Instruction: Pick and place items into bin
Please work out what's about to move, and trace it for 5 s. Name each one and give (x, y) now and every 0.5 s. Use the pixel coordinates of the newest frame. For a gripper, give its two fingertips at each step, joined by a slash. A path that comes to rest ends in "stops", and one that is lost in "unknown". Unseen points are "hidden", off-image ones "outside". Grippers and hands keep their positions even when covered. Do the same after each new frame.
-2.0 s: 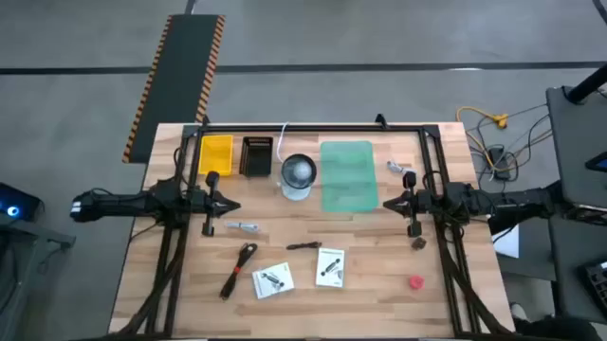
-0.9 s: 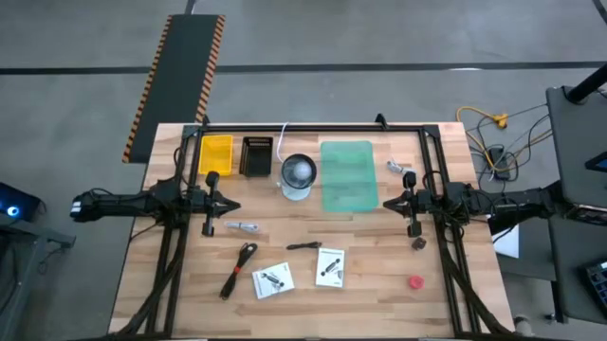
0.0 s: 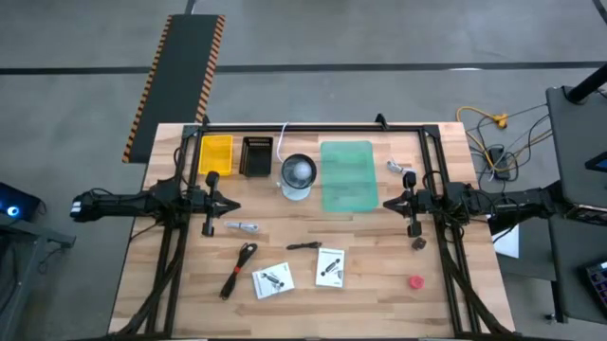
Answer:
robot's left gripper: (241, 206)/(241, 206) (241, 206)/(241, 206) (241, 206)/(241, 206) (241, 206)/(241, 206) (241, 206)/(241, 206) (241, 206)/(241, 206) (241, 206)/(241, 206) (241, 207)/(241, 207) (241, 206)/(241, 206) (237, 180)/(239, 194) (242, 179)/(243, 194)
robot's right gripper: (382, 205)/(382, 205) (382, 205)/(382, 205) (382, 205)/(382, 205) (382, 205)/(382, 205) (382, 205)/(382, 205) (382, 204)/(382, 204) (382, 204)/(382, 204) (382, 205)/(382, 205) (382, 202)/(382, 200) (389, 187)/(392, 174) (385, 183)/(388, 168)

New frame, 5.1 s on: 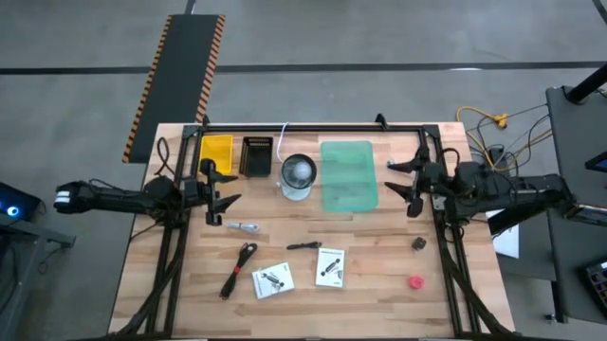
robot's right gripper: (383, 182)/(385, 168) (383, 187)/(386, 174) (392, 189)/(397, 177) (402, 218)/(406, 207) (406, 222)/(415, 215) (412, 233)/(422, 225) (416, 239)/(425, 230) (417, 246)/(425, 235) (418, 245)/(429, 232) (415, 247)/(426, 234) (414, 248)/(424, 235)

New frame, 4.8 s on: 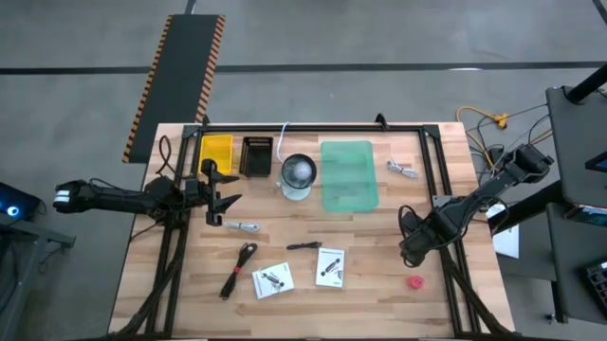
small black charger block: hidden hidden hidden hidden hidden hidden hidden hidden (396, 249) (378, 250) (366, 245)
robot's right gripper: (414, 248)/(424, 235) (414, 249)/(424, 235) (415, 251)/(423, 239) (415, 251)/(423, 239) (415, 250)/(422, 241) (416, 249)/(420, 242) (416, 249)/(420, 242) (413, 252)/(416, 245) (395, 250)/(397, 243) (379, 253)/(379, 245) (367, 248)/(367, 240)

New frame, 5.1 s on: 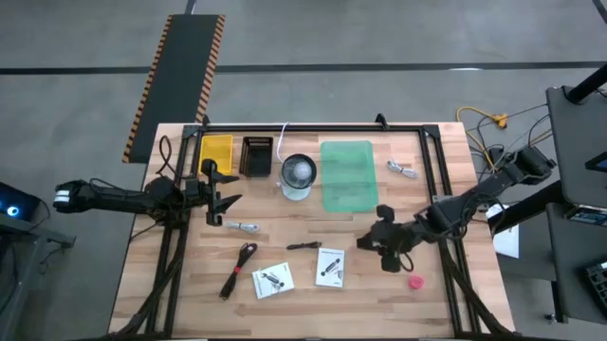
small black charger block: (363, 243) (352, 239) (349, 233) (347, 227) (344, 222) (328, 213) (319, 209) stops
robot's left gripper: (243, 180)/(244, 195) (243, 180)/(244, 195) (243, 180)/(244, 195) (242, 180)/(244, 195) (246, 182)/(248, 197) (254, 190)/(255, 206) (263, 200)/(262, 216) (280, 202)/(279, 217) (307, 203)/(306, 218) (312, 203)/(311, 218) (318, 204)/(317, 219)
robot's right gripper: (364, 247)/(364, 239) (353, 242)/(352, 233) (348, 236)/(347, 227) (348, 234)/(347, 225) (343, 225)/(343, 216) (328, 224)/(326, 215) (319, 214)/(319, 205) stops

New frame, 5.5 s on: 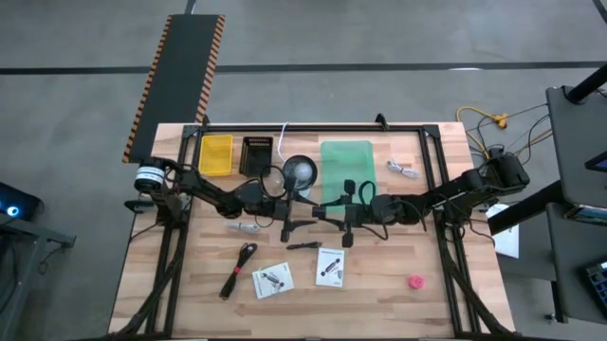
small black charger block: (320, 212) (320, 212) (320, 212) (320, 212) (317, 217) (310, 233) (301, 225) (274, 193) (253, 169) (245, 152) (241, 145)
robot's left gripper: (318, 204)/(317, 219) (319, 207)/(318, 216) (319, 207)/(319, 216) (319, 206)/(318, 216) (317, 211)/(316, 220) (309, 228)/(306, 238) (299, 219)/(298, 229) (269, 187)/(274, 196) (247, 167)/(254, 173) (240, 151)/(248, 156) (238, 142)/(245, 147)

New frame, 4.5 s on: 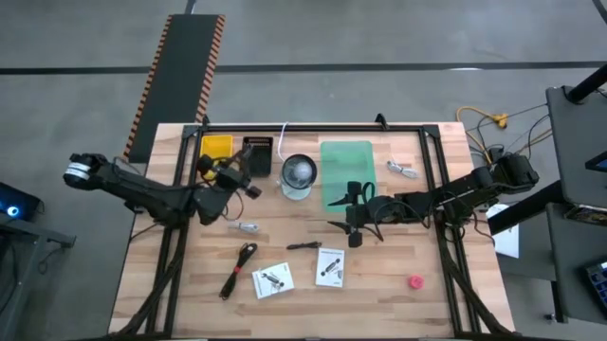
small black charger block: (245, 152) (241, 145) (230, 148) (222, 149) (218, 151) (218, 154) (217, 154) (217, 156) (216, 159) hidden hidden
robot's left gripper: (240, 151)/(248, 156) (238, 142)/(245, 147) (228, 135)/(235, 140) (215, 138)/(222, 141) (213, 142)/(220, 145) (210, 144)/(217, 147) (209, 143)/(217, 147) (209, 143)/(217, 147) (211, 140)/(219, 145) (225, 147)/(232, 152) (233, 157)/(240, 163)

